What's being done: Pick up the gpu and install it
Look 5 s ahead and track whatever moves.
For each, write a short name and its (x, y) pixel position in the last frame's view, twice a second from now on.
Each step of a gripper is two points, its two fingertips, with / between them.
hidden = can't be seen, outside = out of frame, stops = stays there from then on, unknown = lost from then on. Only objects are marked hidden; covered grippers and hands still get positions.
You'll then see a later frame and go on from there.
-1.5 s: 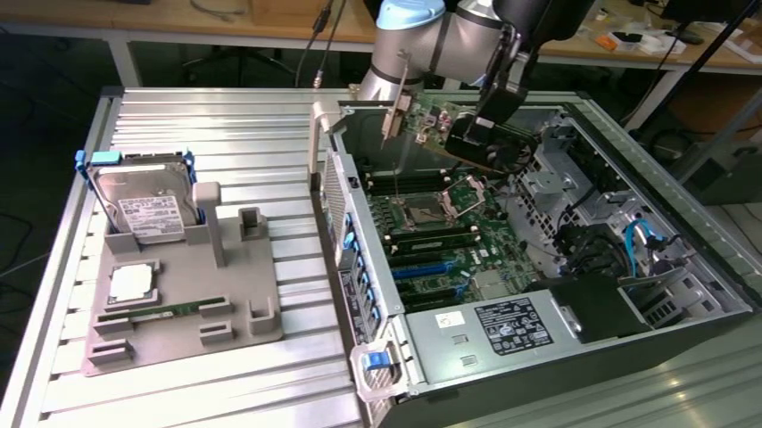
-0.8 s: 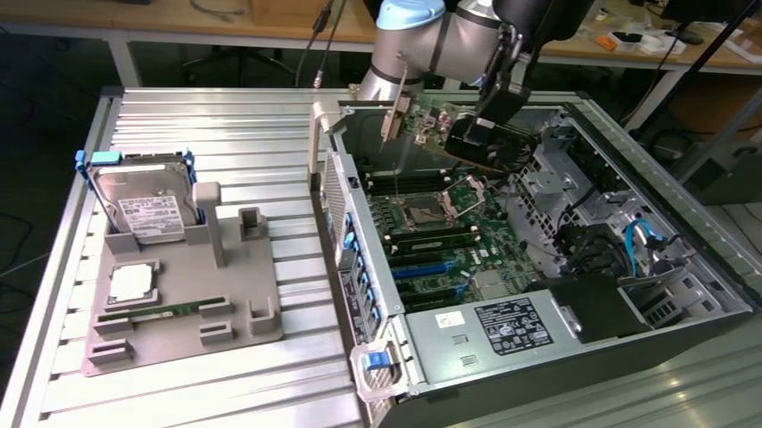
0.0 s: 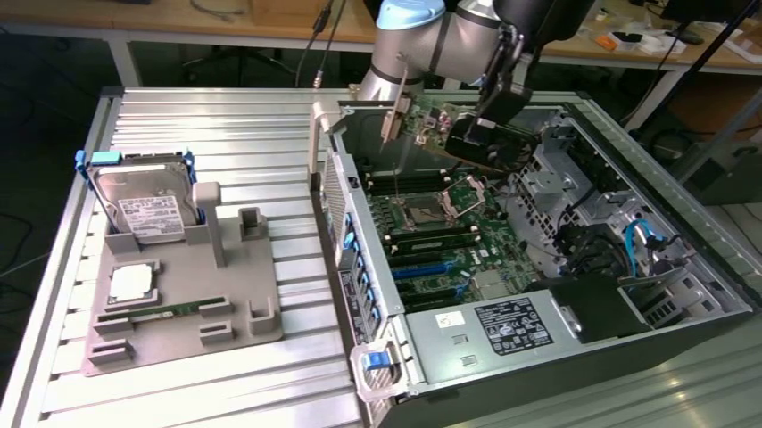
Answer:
graphics card: (460, 133) (459, 133) (459, 134) (457, 136) (456, 139) (454, 143) (453, 146) (452, 149) (449, 155) (447, 161) (445, 167)
gripper: (476, 128)/(476, 137) (477, 128)/(477, 137) (478, 128)/(479, 137) (476, 129)/(479, 139) (475, 131)/(479, 141) (473, 134)/(478, 144) (472, 136)/(478, 146) (472, 136)/(478, 146) (469, 142)/(476, 152) (465, 151)/(471, 161) (463, 157)/(469, 167)

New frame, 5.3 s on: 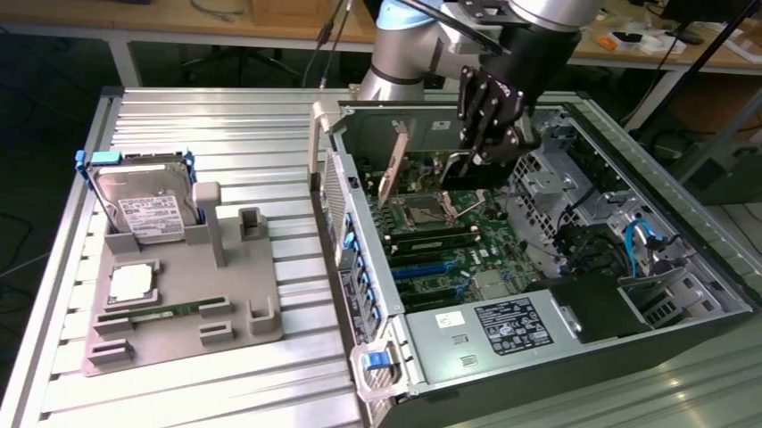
graphics card: (444, 171) (443, 179) (442, 187) (441, 194) (440, 201) (438, 208) (436, 214) (434, 220) (433, 226) (431, 231) (430, 237)
gripper: (462, 161)/(468, 171) (462, 169)/(467, 179) (462, 177)/(467, 187) (461, 186)/(466, 197) (460, 194)/(465, 204) (458, 200)/(463, 211) (455, 206)/(460, 217) (453, 211)/(458, 222) (452, 219)/(456, 229) (450, 225)/(454, 236) (446, 230)/(450, 241)

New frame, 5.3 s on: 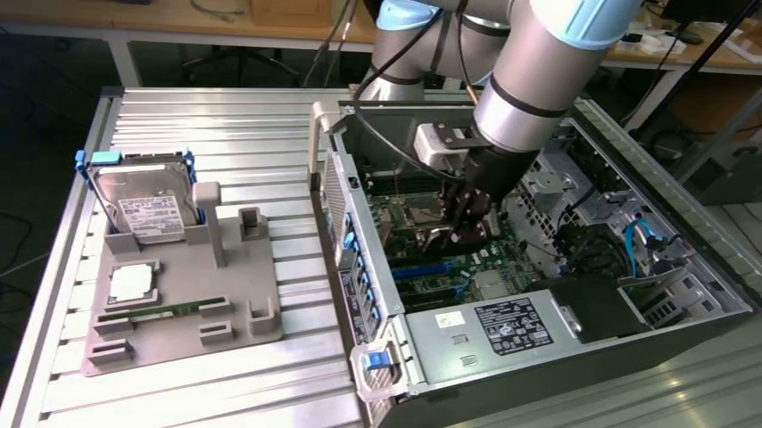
graphics card: (429, 240) (427, 245) (425, 250) (424, 250) (424, 251) (423, 252) stops
gripper: (443, 233)/(447, 243) (439, 238)/(443, 248) (436, 242)/(440, 253) (433, 245)/(437, 255) (432, 245)/(437, 255) stops

